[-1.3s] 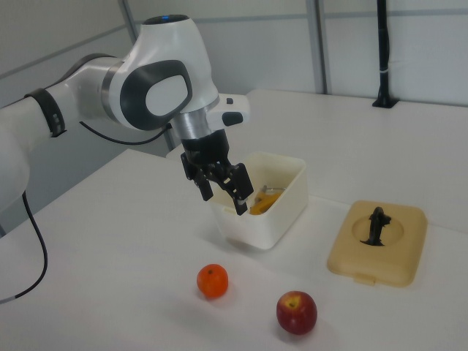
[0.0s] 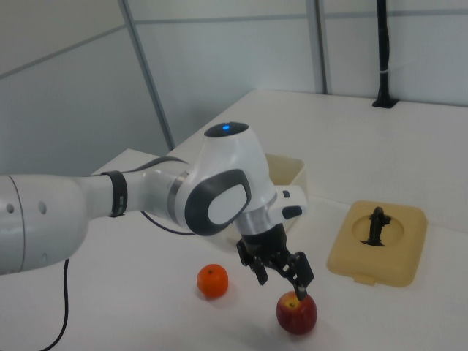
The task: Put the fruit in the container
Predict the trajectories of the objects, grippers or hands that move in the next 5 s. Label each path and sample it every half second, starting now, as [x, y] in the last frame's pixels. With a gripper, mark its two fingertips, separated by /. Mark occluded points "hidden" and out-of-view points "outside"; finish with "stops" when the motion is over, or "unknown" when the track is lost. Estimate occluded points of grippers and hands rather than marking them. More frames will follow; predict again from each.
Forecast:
red apple: [296, 313] [299, 314] [300, 314] [297, 300] [283, 240] [274, 192] [281, 188] [288, 184] stops
orange: [212, 281] [212, 281] [212, 281] [212, 281] [212, 281] [212, 281] [212, 281] [212, 281] [213, 277] [214, 273] [215, 270]
gripper: [302, 295]/[266, 282] [312, 311]/[278, 299] [316, 320]/[284, 307] [313, 317]/[286, 305] [307, 241]/[284, 224] [269, 203]/[254, 183] [243, 199]/[228, 178] [235, 224]/[212, 213] [212, 261]/[186, 253] [219, 283]/[193, 277] [226, 278]/[205, 273]

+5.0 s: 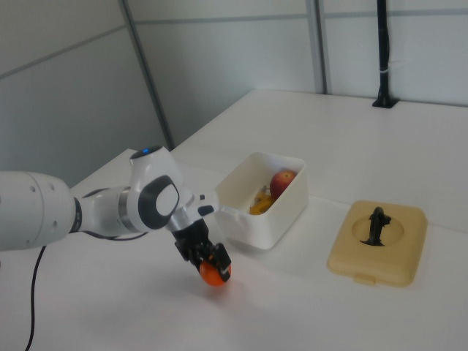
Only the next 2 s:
orange: [215, 270] [211, 201] [244, 200] [271, 211] [271, 211]
gripper: [226, 278]/[205, 273] [216, 206]/[197, 195] [247, 202]/[234, 186] [249, 201]/[233, 185] [238, 225]/[213, 216]

